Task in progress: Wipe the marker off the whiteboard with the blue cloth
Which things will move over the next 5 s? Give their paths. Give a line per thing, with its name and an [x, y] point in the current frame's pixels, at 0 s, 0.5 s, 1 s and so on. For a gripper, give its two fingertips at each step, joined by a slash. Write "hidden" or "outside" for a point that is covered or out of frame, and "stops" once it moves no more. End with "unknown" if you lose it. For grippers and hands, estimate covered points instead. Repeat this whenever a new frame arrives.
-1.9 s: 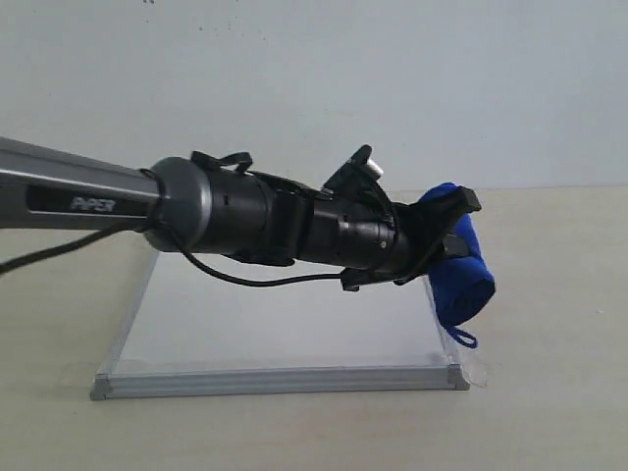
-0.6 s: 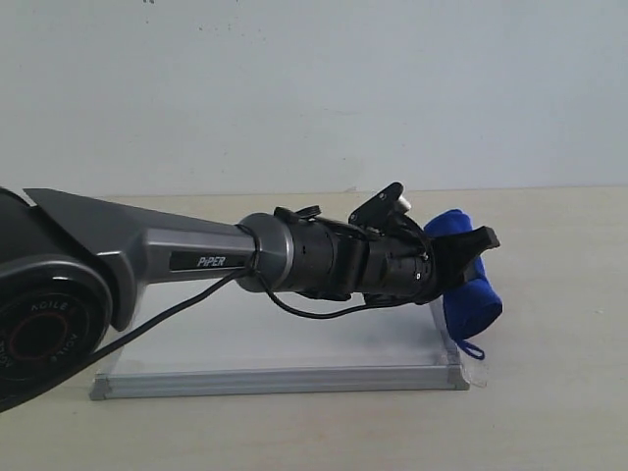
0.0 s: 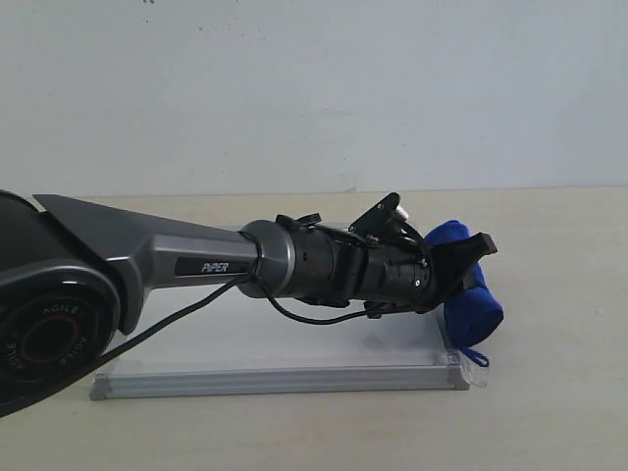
blue rolled cloth: [464, 284] [463, 286] [466, 293] [466, 295] [466, 295] [466, 295] [470, 296] [477, 297] [479, 297] [485, 297] [494, 298]
robot's left gripper: [469, 291]/[486, 282] [458, 293]/[488, 277] [454, 296]/[500, 278] [459, 278]/[504, 263] [440, 264]/[480, 250] [415, 266]/[418, 265] [427, 282]/[430, 281] [449, 271]/[452, 270] [454, 279]/[457, 278] [463, 285]/[466, 284] [482, 286]/[485, 285]

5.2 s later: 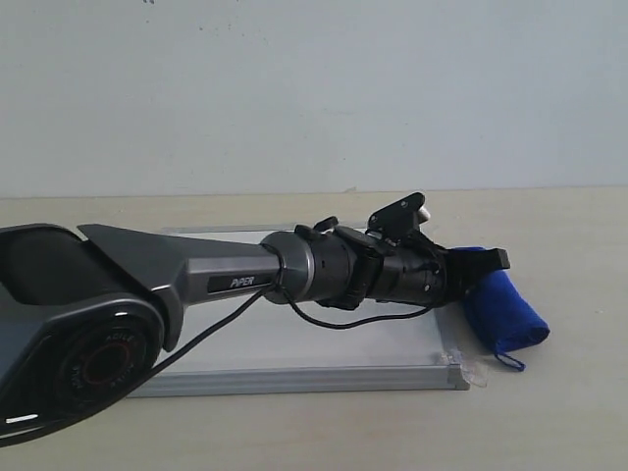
robot's left gripper: [484, 285]/[487, 284] [459, 276]/[463, 275] [368, 346]/[372, 347] [224, 260]/[228, 263] outside outside outside outside stops

